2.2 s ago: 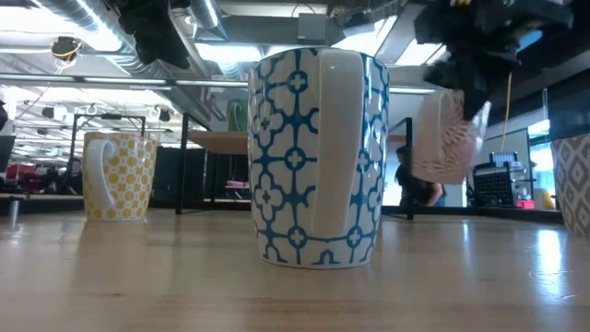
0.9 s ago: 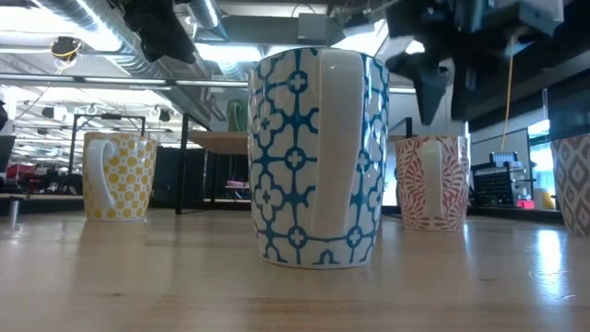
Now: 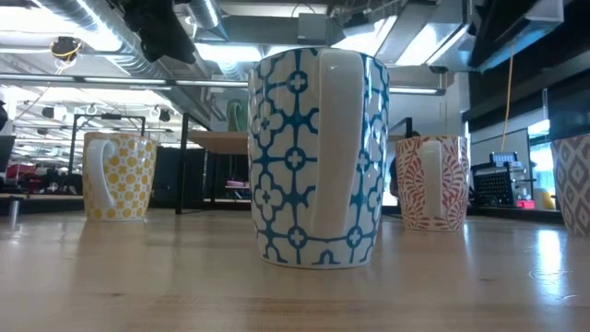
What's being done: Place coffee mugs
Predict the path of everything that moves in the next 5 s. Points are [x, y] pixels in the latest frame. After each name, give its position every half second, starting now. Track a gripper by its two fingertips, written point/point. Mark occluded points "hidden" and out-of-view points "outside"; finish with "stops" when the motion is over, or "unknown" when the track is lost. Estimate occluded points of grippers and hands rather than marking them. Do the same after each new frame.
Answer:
red patterned mug: [432, 184] [432, 184] [432, 184] [429, 184] [429, 184] [429, 184] [429, 184] [429, 184] [429, 184] [423, 184] [418, 185]
robot's right gripper: [487, 46]/[474, 68] [465, 135]/[469, 152] [434, 168]/[446, 172] [453, 178]/[466, 182] [454, 186]/[470, 196] [437, 151]/[461, 166] [432, 158]/[459, 173] [434, 161]/[457, 172] [433, 140]/[460, 154] [428, 151]/[453, 164] [432, 179]/[462, 183]

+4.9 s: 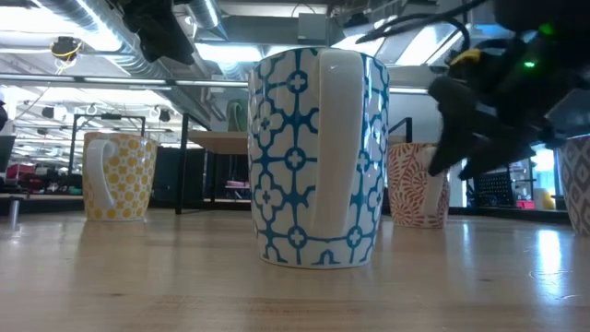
red patterned mug: [419, 184] [414, 185] [412, 185] [417, 185] [414, 185] [410, 184] [397, 150] [384, 115] [371, 80] [372, 94] [374, 107]
robot's right gripper: [424, 176]/[453, 182] [408, 160]/[439, 172] [420, 180]/[457, 191] [420, 171]/[449, 174] [429, 179]/[451, 176] [413, 179]/[433, 181] [421, 180]/[426, 181] [401, 103]/[405, 104] [384, 69]/[389, 69] [380, 92]/[384, 93] [379, 97]/[383, 97]

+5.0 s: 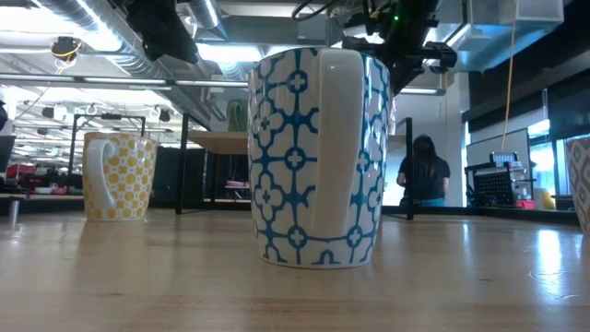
robot's right gripper: [379, 97]/[383, 97] [375, 100]/[383, 100] [371, 100]/[385, 101] [378, 82]/[395, 84] [390, 18]/[402, 30] outside [572, 3]/outside outside outside outside outside

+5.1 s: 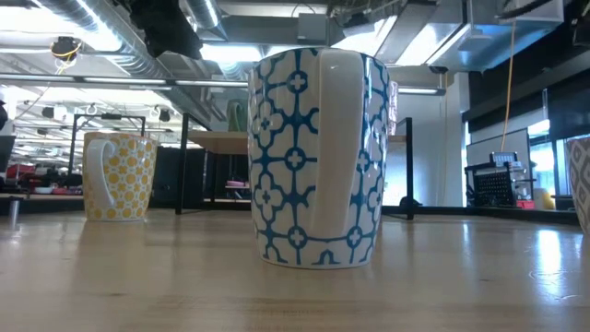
gray diamond-patterned mug: [588, 185] [584, 185] [579, 185] [565, 172] [505, 108] [411, 63] hidden hidden hidden hidden hidden
robot's left gripper: [201, 57]/[201, 49] [201, 57]/[201, 49] [201, 57]/[201, 50] [201, 57]/[201, 50] [201, 56]/[201, 49] [211, 17]/[211, 8] outside stops
robot's right gripper: outside outside outside outside [560, 106]/[565, 108] [442, 65]/[445, 68] [348, 61]/[353, 62] [334, 78]/[339, 79] [336, 93]/[341, 94] [333, 100]/[342, 101] [330, 99]/[345, 100]

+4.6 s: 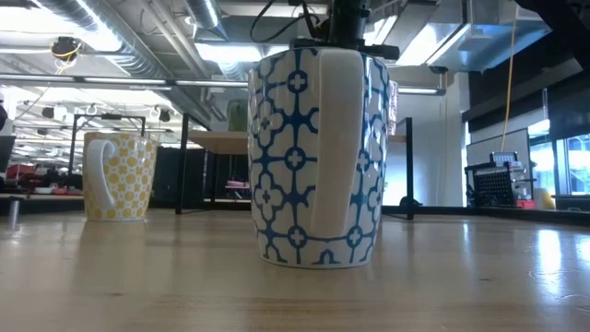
blue patterned mug: [318, 157] [318, 157] [318, 157] [318, 157] [318, 157] [318, 157] [317, 157] [311, 158] [305, 162] stops
robot's left gripper: outside outside outside outside outside outside [190, 4]/outside [227, 111]/[214, 106] [228, 122]/[214, 116] [183, 25]/[171, 12] [127, 46]/[113, 40]
robot's right gripper: [332, 100]/[343, 100] [329, 99]/[345, 100] [329, 84]/[352, 86] [319, 28]/[344, 37] outside outside outside/[494, 29] [365, 110]/[387, 147] [380, 162]/[396, 174] [385, 82]/[401, 122] [325, 138]/[353, 158]

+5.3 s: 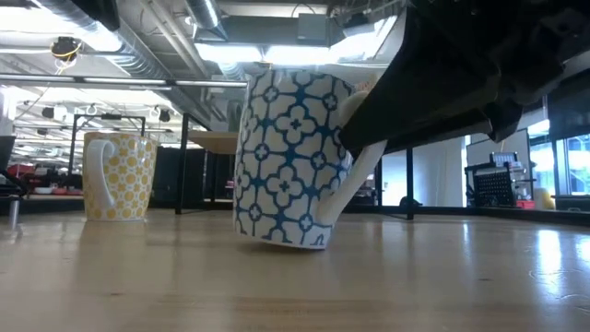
blue patterned mug: [298, 159] [263, 108] [252, 47] [246, 45] [259, 74] [275, 96] [281, 102] stops
robot's left gripper: [115, 34]/[101, 26] outside outside outside outside outside stops
robot's right gripper: [342, 155]/[347, 158] [300, 96]/[307, 102] [257, 25]/[263, 28] [251, 25]/[257, 28] [249, 52]/[255, 54] [267, 79]/[272, 80] [273, 88]/[278, 89] [276, 91]/[283, 93] [270, 92]/[287, 94] [268, 94]/[286, 97] [270, 79]/[288, 82]

